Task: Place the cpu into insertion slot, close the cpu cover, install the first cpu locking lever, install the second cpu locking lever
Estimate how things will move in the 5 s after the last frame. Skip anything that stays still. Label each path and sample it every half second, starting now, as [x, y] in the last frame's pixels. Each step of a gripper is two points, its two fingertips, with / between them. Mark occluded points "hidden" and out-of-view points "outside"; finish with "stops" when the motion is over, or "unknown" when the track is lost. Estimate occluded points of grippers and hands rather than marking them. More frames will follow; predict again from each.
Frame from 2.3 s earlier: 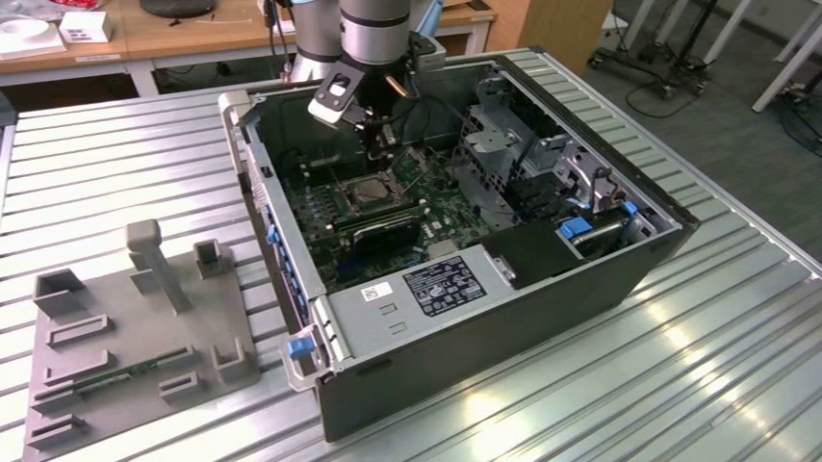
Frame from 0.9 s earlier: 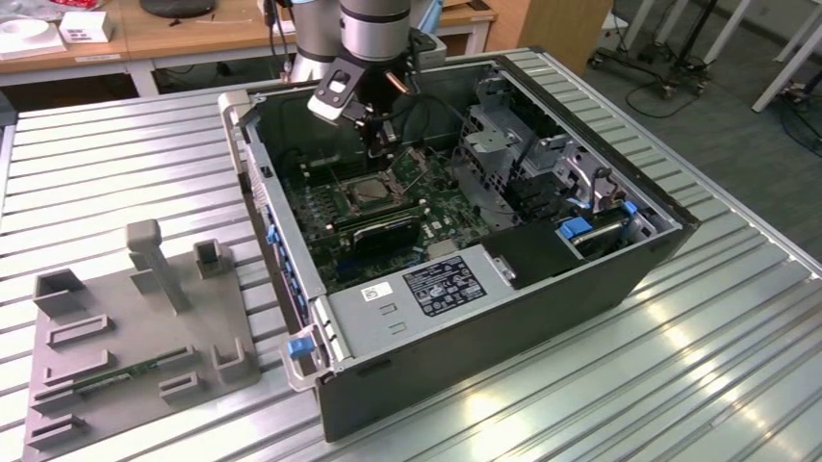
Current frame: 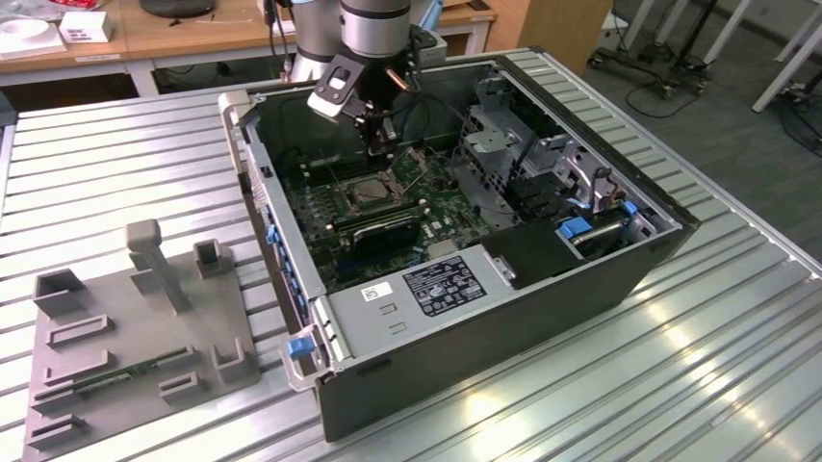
gripper: [375, 168]/[375, 168] [375, 167]/[375, 167] [375, 166]/[375, 166] [376, 165]/[375, 165] [376, 165]/[375, 165] [376, 164]/[376, 164] [376, 164]/[376, 164] [380, 163]/[380, 163] [384, 162]/[384, 162] [389, 161]/[389, 161] [393, 160]/[393, 160]

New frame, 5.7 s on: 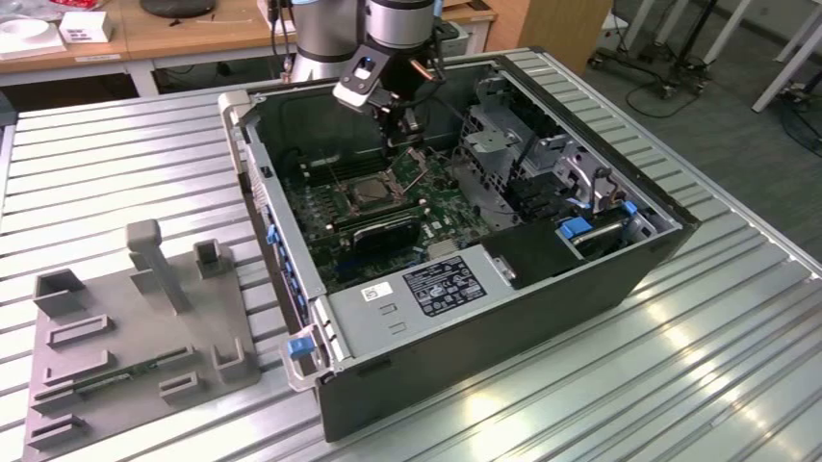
gripper: [393, 160]/[393, 160] [395, 159]/[395, 159] [397, 159]/[397, 159] [400, 158]/[400, 158] [401, 158]/[401, 158] [401, 158]/[401, 158] [404, 157]/[404, 157] [409, 156]/[409, 156] [415, 154]/[415, 154] [422, 152]/[422, 152] [430, 150]/[430, 150]

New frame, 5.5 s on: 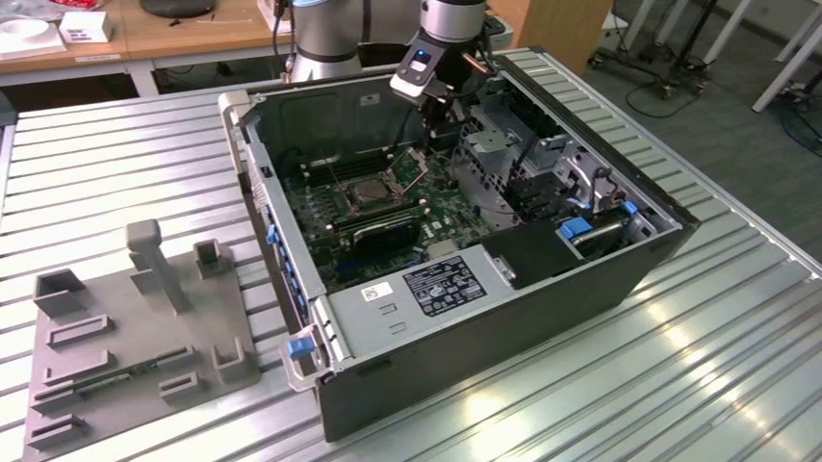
gripper: [433, 149]/[433, 149] [434, 150]/[433, 149] [434, 151]/[434, 151] [434, 154]/[434, 154] [434, 158]/[434, 158] [433, 162]/[433, 162] [433, 163]/[433, 163] [432, 163]/[432, 163] [428, 164]/[428, 164] [422, 164]/[422, 164] [416, 165]/[416, 165]

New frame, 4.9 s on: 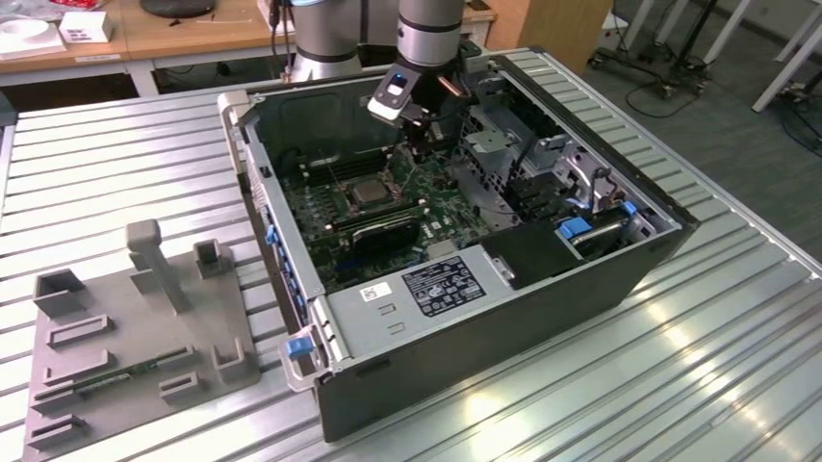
metal CPU socket cover: [399, 167] [397, 167] [391, 171] [379, 182] [370, 191] stops
gripper: [417, 165]/[417, 165] [414, 165]/[414, 165] [408, 166]/[407, 166] [400, 167]/[400, 167] [394, 168]/[394, 168] [394, 168]/[394, 168] [394, 168]/[394, 168] [394, 168]/[393, 168] [387, 170]/[387, 170] stops

